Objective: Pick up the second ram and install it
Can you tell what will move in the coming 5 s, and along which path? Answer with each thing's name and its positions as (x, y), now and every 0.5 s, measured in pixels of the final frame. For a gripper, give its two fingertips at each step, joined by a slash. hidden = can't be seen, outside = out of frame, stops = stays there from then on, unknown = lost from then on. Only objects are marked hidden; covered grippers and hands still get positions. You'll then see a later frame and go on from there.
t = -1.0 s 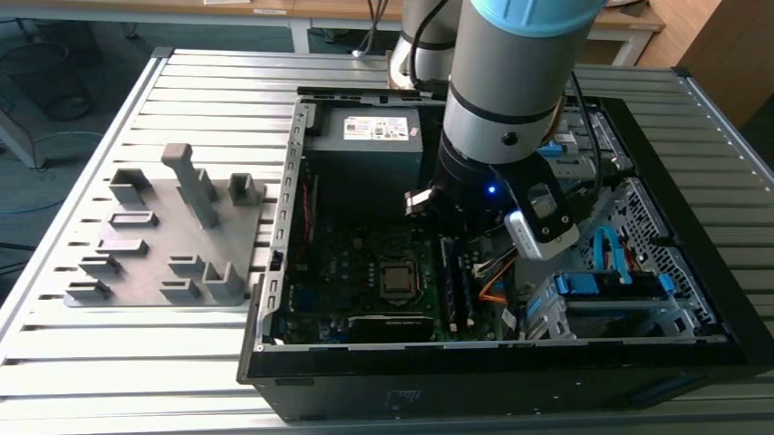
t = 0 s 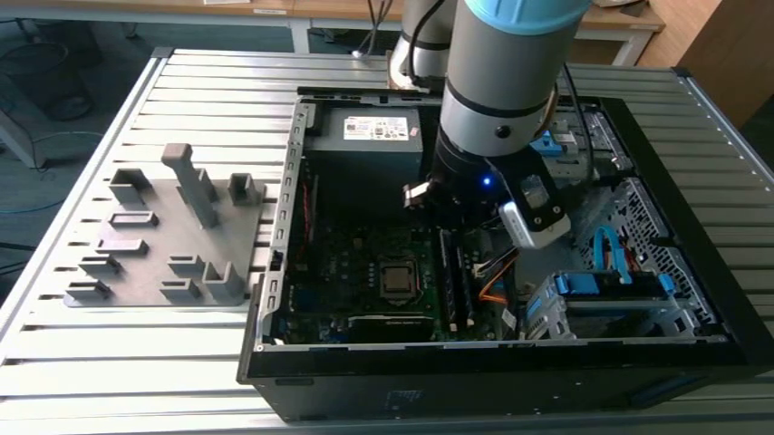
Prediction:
gripper: (454, 240)/(453, 240) (450, 229)/(450, 229) (448, 228)/(448, 228) (446, 230)/(446, 230) (445, 234)/(445, 234) (444, 237)/(444, 237) (444, 239)/(444, 239) (446, 233)/(445, 233) (447, 244)/(447, 244) (449, 259)/(449, 259) (451, 272)/(451, 272)

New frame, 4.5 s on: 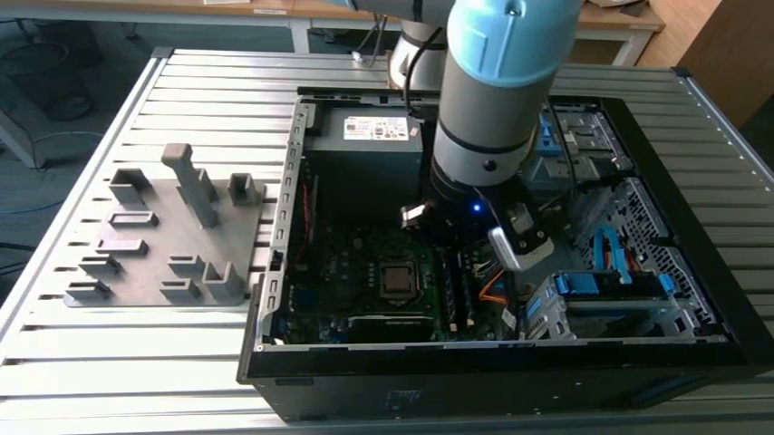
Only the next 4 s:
gripper: (449, 259)/(449, 259) (451, 272)/(451, 272) (451, 281)/(451, 281) (450, 285)/(450, 285) (450, 286)/(450, 286) (452, 279)/(452, 279) (450, 264)/(450, 264) (450, 253)/(450, 253) (452, 246)/(452, 246)

